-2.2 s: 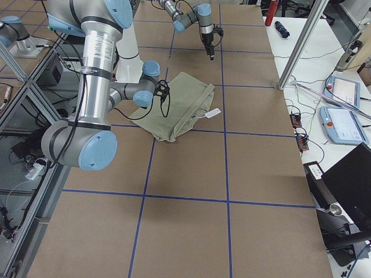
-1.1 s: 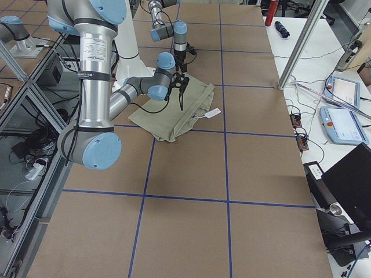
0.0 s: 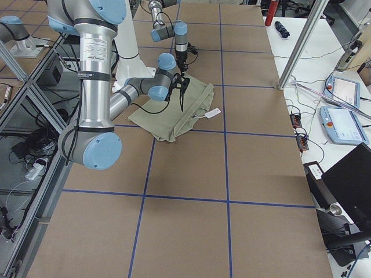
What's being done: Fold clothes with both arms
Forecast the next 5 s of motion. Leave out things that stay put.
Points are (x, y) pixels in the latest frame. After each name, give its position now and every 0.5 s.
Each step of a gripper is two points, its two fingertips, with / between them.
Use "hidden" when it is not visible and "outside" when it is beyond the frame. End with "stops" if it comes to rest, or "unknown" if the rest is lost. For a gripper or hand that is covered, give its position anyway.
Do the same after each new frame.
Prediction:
olive green shirt: (174, 106) (186, 99) (197, 92) (203, 91) (209, 89) (216, 88) stops
robot's left gripper: (182, 75)/(183, 76) (196, 69)/(196, 69) (214, 63)/(215, 64) (234, 65)/(234, 65) (245, 71)/(245, 71) (249, 72)/(249, 72) (247, 63)/(248, 68) (236, 55)/(238, 60) (231, 47)/(232, 52) stops
robot's right gripper: (175, 87)/(169, 99) (177, 87)/(171, 100) (181, 87)/(175, 100) (184, 87)/(178, 100) (184, 88)/(178, 101) (185, 87)/(179, 99) (187, 89)/(184, 101) (191, 87)/(191, 98) (186, 94)/(188, 103) (186, 97)/(188, 106) (187, 101)/(190, 110)

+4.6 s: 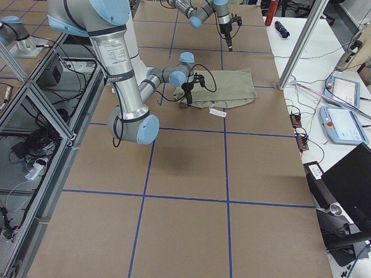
robot's left gripper: (229, 47)/(230, 52) (229, 47)/(230, 52) (229, 47)/(230, 53) (229, 47)/(230, 52) (229, 43)/(229, 47) (228, 41)/(228, 45) stops
robot's right gripper: (186, 97)/(189, 106) (187, 103)/(190, 112) (188, 107)/(191, 117) (199, 95)/(202, 104) (204, 96)/(207, 105) (209, 97)/(213, 106) (213, 101)/(217, 110) (215, 103)/(220, 111) (219, 103)/(223, 111) (228, 95)/(233, 104) (230, 96)/(235, 104)

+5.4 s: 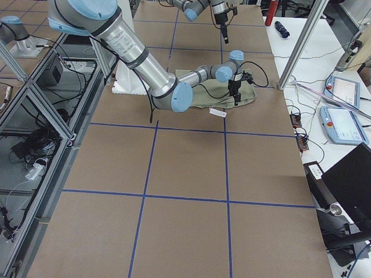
robot's left gripper: (226, 41)/(227, 44) (226, 41)/(227, 44) (226, 41)/(227, 44) (224, 42)/(225, 46) (210, 51)/(212, 54) (191, 63)/(196, 67) (178, 69)/(184, 74) stops
robot's right gripper: (231, 97)/(236, 105) (233, 101)/(238, 109) (238, 105)/(243, 113) (239, 99)/(244, 108) (227, 98)/(232, 108) (213, 94)/(216, 106) (207, 93)/(208, 105) stops

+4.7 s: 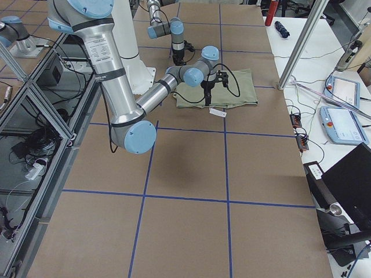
robot's right gripper: (205, 94)/(207, 106) (205, 95)/(206, 107) (205, 95)/(206, 106) (202, 93)/(201, 104) (188, 87)/(184, 97) (181, 90)/(173, 99) (177, 94)/(169, 102) (178, 96)/(170, 103) (179, 96)/(171, 103) (178, 96)/(171, 103) (175, 99)/(173, 101)

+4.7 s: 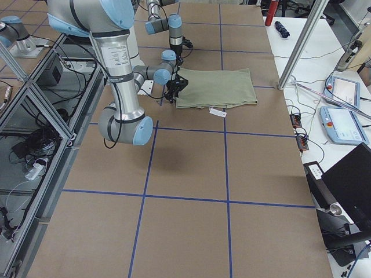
olive green shirt: (215, 89) (214, 89) (212, 88) (209, 86) (206, 85) (202, 84) (202, 83) (205, 83) (208, 84) stops
robot's left gripper: (177, 70)/(178, 71) (177, 70)/(178, 71) (177, 70)/(178, 70) (171, 63)/(171, 63) (158, 55)/(158, 55) (166, 53)/(166, 53) (185, 55)/(185, 55) (201, 60)/(201, 60) (220, 59)/(221, 60) (226, 51)/(230, 56) (228, 38)/(231, 43)
robot's right gripper: (176, 98)/(171, 103) (174, 100)/(174, 101) (176, 95)/(175, 96) (173, 87)/(173, 87) (163, 75)/(163, 75) (170, 75)/(170, 76) (192, 76)/(191, 76) (210, 80)/(210, 80) (223, 88)/(223, 88) (234, 85)/(228, 92) (245, 97)/(239, 107)

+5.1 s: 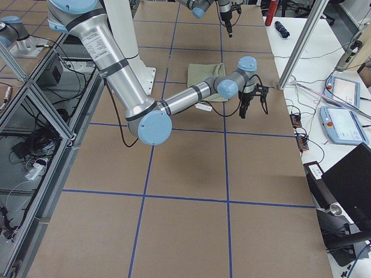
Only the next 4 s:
robot's left gripper: (228, 32)/(230, 38) (230, 9)/(228, 16) outside/(220, 4) outside/(214, 4) outside/(210, 2) stops
robot's right gripper: (247, 106)/(243, 118) (243, 144)/(245, 160) (220, 168)/(224, 187) (209, 163)/(211, 183) (204, 167)/(205, 187) (202, 169)/(203, 189) (197, 174)/(197, 194) stops

